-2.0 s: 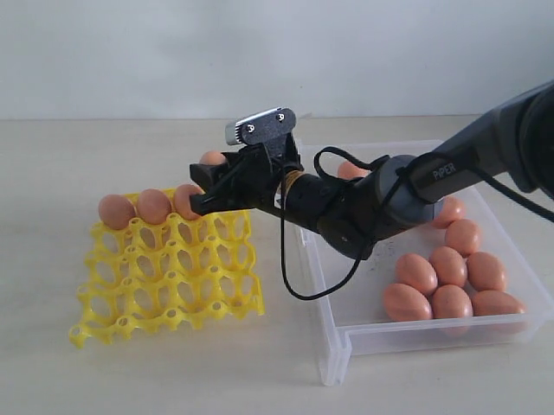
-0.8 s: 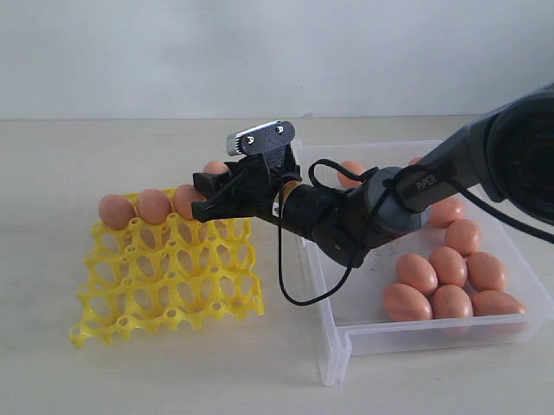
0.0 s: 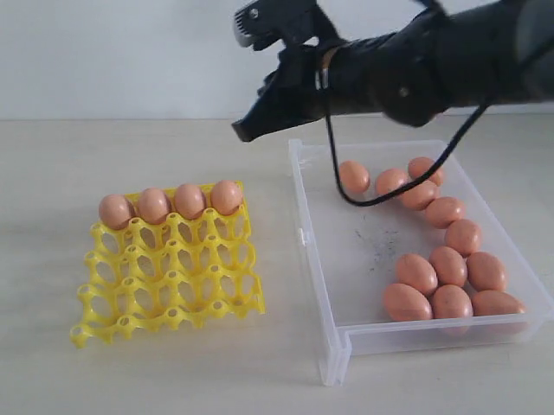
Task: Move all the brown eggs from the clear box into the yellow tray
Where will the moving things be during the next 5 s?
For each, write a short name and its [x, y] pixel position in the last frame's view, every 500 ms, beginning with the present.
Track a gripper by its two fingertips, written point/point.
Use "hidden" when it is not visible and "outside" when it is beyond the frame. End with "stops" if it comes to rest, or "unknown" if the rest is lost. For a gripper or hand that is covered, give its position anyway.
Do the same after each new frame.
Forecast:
brown egg: [416, 274] [416, 274] [416, 274] [417, 280] [402, 249] hidden hidden [124, 181] [96, 208] [106, 211] [111, 215]
robot's right gripper: [270, 94]/[270, 94] [412, 212]/[412, 212] [385, 266]/[418, 244] [388, 287]/[421, 266] [386, 278]/[412, 263] [333, 163]/[363, 155] [178, 123]/[210, 106] [91, 197]/[116, 178] [68, 222]/[94, 202] [80, 220]/[106, 201] [84, 221]/[111, 202]

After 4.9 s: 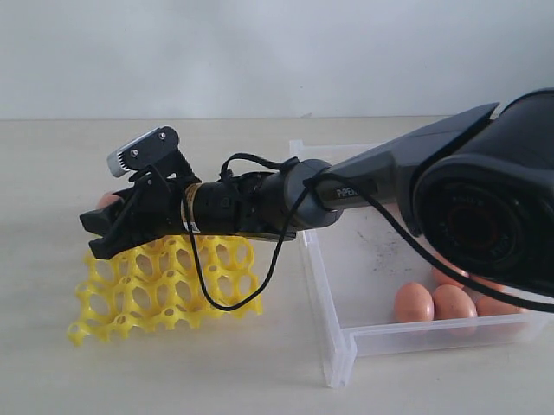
brown egg: [111, 212] [111, 227] [112, 236] stops
brown egg: [449, 268] [449, 268] [449, 268] [449, 268] [449, 268] [446, 270] [440, 273] hidden hidden [147, 183] [144, 204]
robot's right gripper: [84, 220]/[110, 202] [83, 221]/[112, 202] [141, 86]/[141, 86] [425, 142]/[425, 142] [442, 217]/[467, 209] [421, 260]/[465, 252] [416, 276]/[448, 270] [386, 186]/[417, 182] [277, 102]/[304, 92] [132, 192]/[156, 174] [120, 218]/[142, 201]

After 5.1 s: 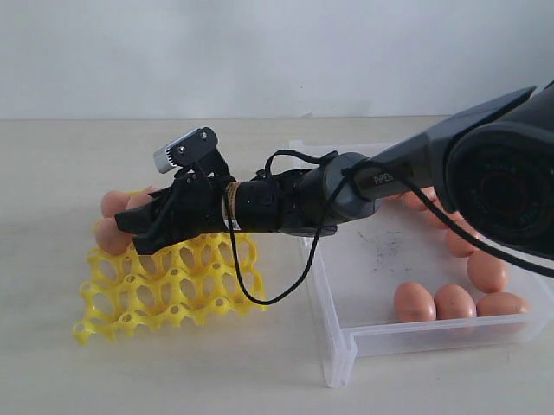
brown egg: [143, 209] [150, 219] [153, 221] [155, 223] stops
brown egg: [486, 271] [486, 271] [486, 271] [486, 271] [486, 271] [486, 271] [482, 273] [478, 275] [469, 267] [457, 255] hidden
brown egg: [463, 237] [463, 237] [463, 237] [463, 237] [463, 237] hidden hidden hidden hidden hidden [448, 215]
brown egg: hidden hidden hidden hidden [356, 176] [356, 176] [356, 176] [356, 176] [353, 176] [341, 176] [327, 177]
brown egg: [392, 183] [392, 183] [392, 183] [392, 183] [392, 183] [392, 183] [392, 183] [392, 183] [389, 182] [374, 178] [360, 177]
brown egg: [420, 195] [420, 195] [420, 195] [420, 195] [420, 195] [420, 195] [420, 195] [420, 196] [417, 193] [405, 188] [393, 185]
brown egg: [445, 212] [445, 212] [445, 212] [445, 212] [445, 212] [445, 212] [445, 212] [444, 212] [441, 208] [435, 197] [433, 191]
robot's right gripper: [120, 221]/[142, 205] [123, 223]/[151, 206] [156, 122]/[178, 110] [410, 110]/[410, 110] [433, 234]/[456, 229] [475, 268]/[516, 255] [461, 283]/[500, 272] [452, 283]/[488, 270] [454, 288]/[484, 276] [422, 208]/[454, 201] [328, 117]/[360, 107]

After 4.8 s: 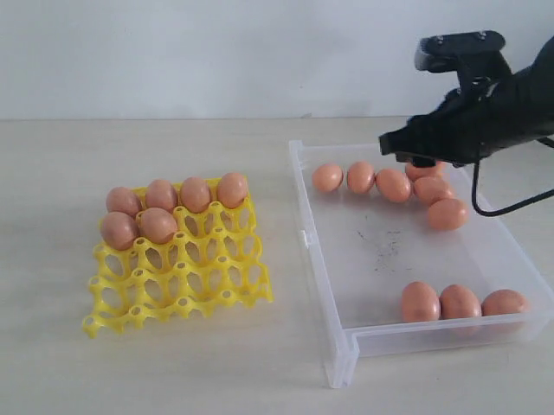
brown egg: hidden [209, 133] [200, 158] [190, 193] [192, 200] [194, 207] [196, 213] [197, 216] stops
brown egg: [327, 177] hidden hidden [334, 178] hidden hidden hidden hidden [353, 191] stops
brown egg: [360, 177] hidden hidden hidden hidden hidden hidden hidden [375, 179] stops
brown egg: [393, 185] hidden hidden hidden hidden hidden hidden hidden [404, 184] stops
robot's right gripper: [395, 151]/[428, 145] [224, 83]/[259, 71] [160, 192]/[184, 176] [167, 202]/[191, 186] [173, 207]/[196, 190] [171, 208]/[198, 189] [184, 172]/[190, 169] [306, 122]/[307, 122] [428, 200]/[428, 199] [398, 287]/[437, 272] [401, 317]/[434, 307]

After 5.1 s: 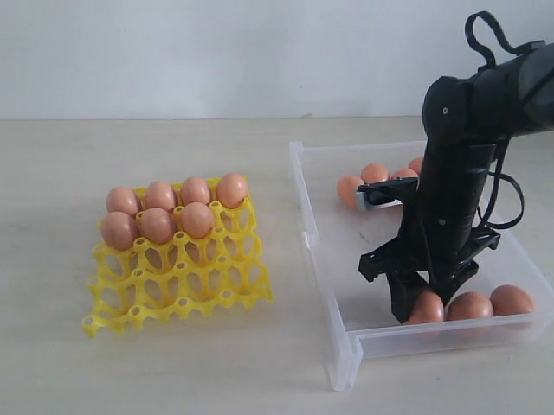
brown egg: [424, 310] [389, 220] hidden hidden [228, 195] [234, 200] [234, 200] [235, 207] [236, 212] stops
brown egg: [469, 311] [465, 308] [454, 303] [434, 287] [422, 278] [424, 280] [444, 296] [444, 296] [436, 290] [422, 278] [422, 278]
robot's right gripper: [400, 315]/[431, 305] [363, 214]/[393, 206] [303, 172]/[334, 159] [210, 201]/[235, 184] [209, 196]/[235, 181] [215, 207]/[240, 192] [214, 205]/[239, 191] [212, 196]/[241, 180] [243, 160]/[254, 154] [345, 127]/[345, 127] [512, 116]/[512, 116]

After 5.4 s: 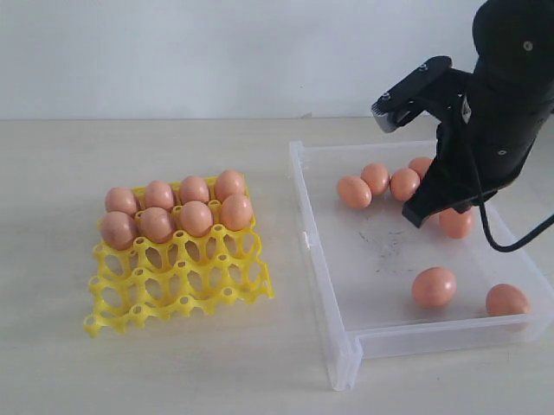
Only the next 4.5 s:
brown egg: [455, 220] [455, 220] [455, 220] [455, 220] [455, 220] [452, 219] [445, 219] [438, 217] [422, 214] [401, 211]
brown egg: [434, 287] [437, 289] [436, 289] [425, 280] [426, 281] [433, 286] [427, 280] [423, 279] [421, 278] [418, 275]
brown egg: [375, 179] [375, 179] [375, 179] [375, 179] [375, 179] [372, 179] [366, 179] [363, 179] [360, 179] [356, 179]
brown egg: [404, 184] [404, 184] [404, 184] [404, 184] [404, 184] [402, 184] [396, 182] [392, 181] hidden hidden
robot's right gripper: [457, 200]/[457, 200] [441, 205]/[441, 205] [427, 206]/[463, 196] [439, 217]/[475, 206] [434, 210]/[470, 201] [434, 223]/[470, 215] [423, 226]/[458, 219] [421, 225]/[455, 216] [405, 217]/[439, 210] [381, 217]/[411, 210]

